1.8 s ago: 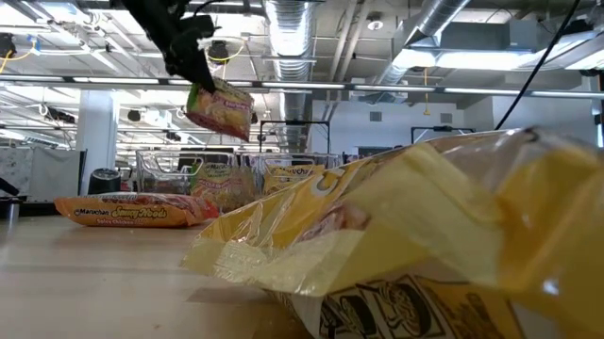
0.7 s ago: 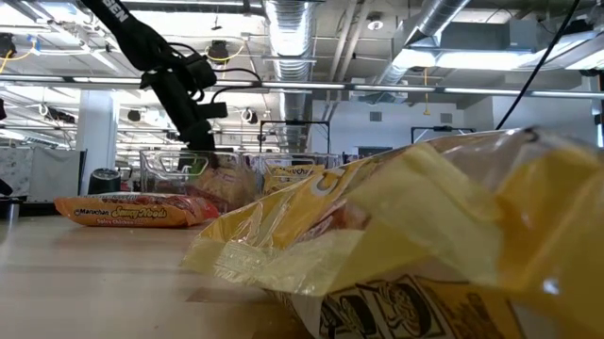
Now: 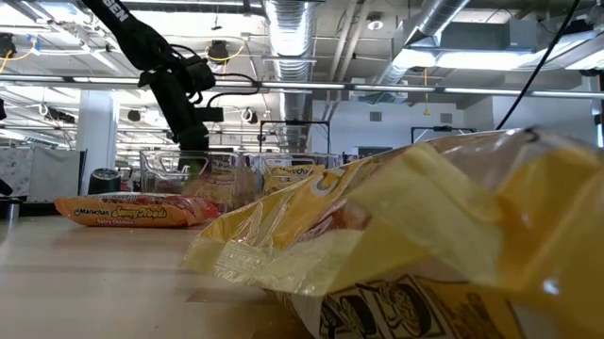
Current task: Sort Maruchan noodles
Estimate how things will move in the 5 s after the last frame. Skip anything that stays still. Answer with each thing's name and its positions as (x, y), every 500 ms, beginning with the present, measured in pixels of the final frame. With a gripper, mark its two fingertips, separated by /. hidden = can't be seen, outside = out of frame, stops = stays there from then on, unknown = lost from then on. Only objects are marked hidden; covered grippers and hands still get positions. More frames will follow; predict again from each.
yellow creamy chicken ramen packet: (434, 240) (434, 240) (434, 240) (434, 240) (434, 240) (434, 240) (434, 240) (434, 240) (430, 243) (427, 244) (420, 230)
robot's left gripper: (206, 168)/(207, 169) (200, 166)/(203, 168) (213, 137)/(217, 134) (224, 99)/(226, 90) (221, 53)/(220, 39) (222, 42)/(223, 25) (224, 39)/(227, 21) (223, 38)/(228, 20) (223, 39)/(228, 22) (223, 43)/(228, 26) (223, 44)/(228, 27)
robot's right gripper: outside outside outside outside outside outside outside outside (530, 71)/(413, 120) (512, 236)/(413, 232) (423, 283)/(420, 282)

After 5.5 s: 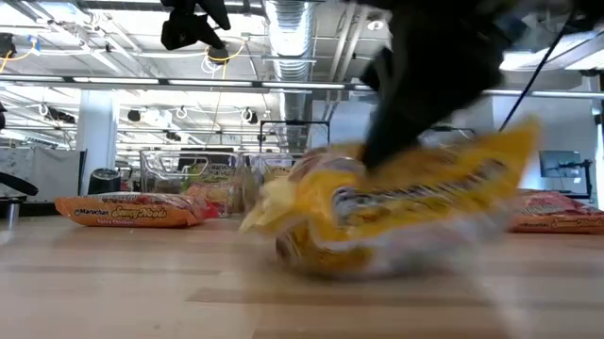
yellow creamy chicken ramen packet: (396, 205) (348, 150) (307, 112) (299, 138) (292, 164) (291, 181) (296, 182) (299, 184) (300, 188) (299, 191) (299, 194)
robot's right gripper: (365, 160)/(365, 160) (311, 101)/(311, 101) (305, 92)/(305, 92) (298, 128)/(298, 128) (286, 158)/(286, 157) (296, 155)/(296, 155) (298, 165)/(298, 165) (302, 174)/(302, 170) (301, 172)/(300, 168) (298, 151)/(298, 148) (300, 145)/(299, 147)

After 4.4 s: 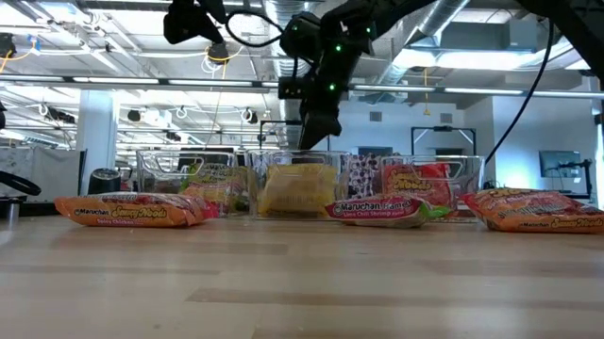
pink and green ramen packet: (386, 211) (386, 211) (386, 211) (386, 211) (386, 211) (386, 211) (387, 211) (389, 212) (395, 210) (386, 196) (364, 151)
robot's left gripper: (222, 40)/(225, 23) (221, 41)/(224, 25) (222, 43)/(224, 29) (214, 56)/(215, 47) (213, 62)/(215, 58) (209, 69)/(212, 65) (201, 73)/(204, 69) (201, 73)/(205, 68) (201, 73)/(205, 68) (202, 72)/(206, 66) (202, 67)/(205, 57)
robot's right gripper: (299, 154)/(299, 150) (298, 144)/(297, 147) (319, 137)/(319, 141) (382, 120)/(379, 126) (380, 109)/(381, 124) (404, 137)/(406, 147) (393, 191)/(401, 188) (399, 216)/(406, 206) (396, 214)/(397, 214) (388, 190)/(388, 190) (382, 127)/(382, 127)

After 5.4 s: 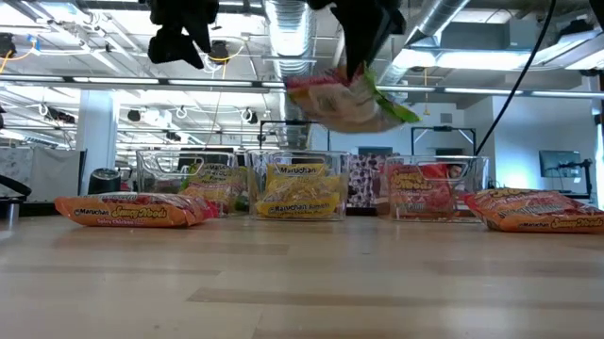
pink and green ramen packet: (346, 102) (302, 66) (264, 43) (264, 42) (258, 37) (250, 28) (250, 23) (253, 22) (256, 25) (244, 49) (227, 78)
robot's left gripper: (203, 66)/(209, 52) (212, 62)/(222, 47) (219, 54)/(228, 38) (223, 52)/(231, 35) (231, 41)/(238, 24) (231, 34)/(237, 15) (234, 19)/(237, 3) (236, 14)/(236, 13) (236, 16)/(236, 16) (234, 27)/(234, 27) (229, 47)/(229, 47)
robot's right gripper: (357, 82)/(357, 82) (319, 53)/(319, 53) (279, 35)/(279, 35) (289, 42)/(289, 42) (278, 34)/(278, 34) (265, 23)/(265, 23) (258, 16)/(258, 16) (260, 20)/(261, 20) (260, 23)/(266, 24) (255, 4)/(267, 9) (274, 7)/(282, 7)

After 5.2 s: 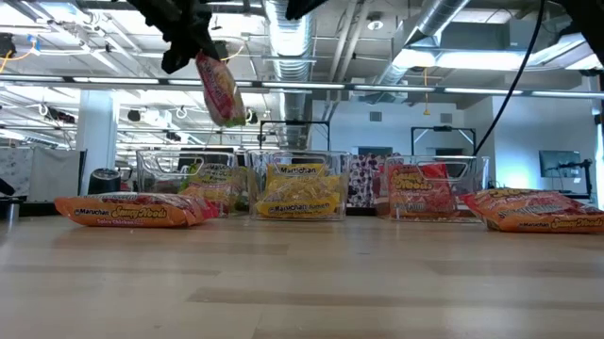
pink and green ramen packet: (221, 89) (226, 136) (224, 169) (216, 179) (210, 186) (205, 190) (203, 195) stops
robot's left gripper: (220, 61)/(220, 61) (222, 105)/(222, 105) (216, 137)/(216, 137) (199, 154)/(199, 154) (186, 163)/(190, 161) (181, 166)/(189, 161) (175, 160)/(184, 155) (195, 121)/(203, 116) (212, 74)/(217, 65) (209, 61)/(210, 50) (206, 66)/(208, 56)
robot's right gripper: (287, 20)/(295, 19) (313, 49)/(320, 46) (321, 56)/(326, 52) (325, 58)/(330, 55) (326, 59)/(330, 55) (329, 61)/(332, 57) (332, 62)/(335, 58) (349, 70)/(350, 67) (345, 55)/(351, 64) (403, 59)/(405, 72) (554, 82)/(551, 91)

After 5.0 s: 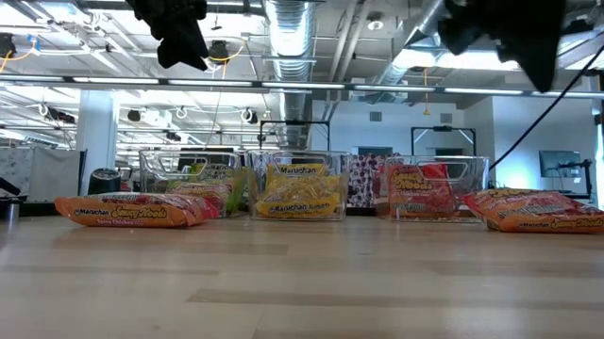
orange spicy chicken noodle packet: (538, 212) (538, 212) (540, 210) (543, 208) (545, 206) (532, 202) (491, 161) (444, 110) (432, 119) (428, 142) (425, 161)
robot's right gripper: (554, 82)/(551, 91) (602, 138)/(590, 144) (585, 192)/(574, 187) (586, 235)/(577, 228) (592, 240)/(591, 240) (572, 203)/(571, 203) (543, 159)/(543, 159) (471, 102)/(471, 102) (445, 113)/(445, 112) (437, 142)/(437, 142) (437, 167)/(437, 167)

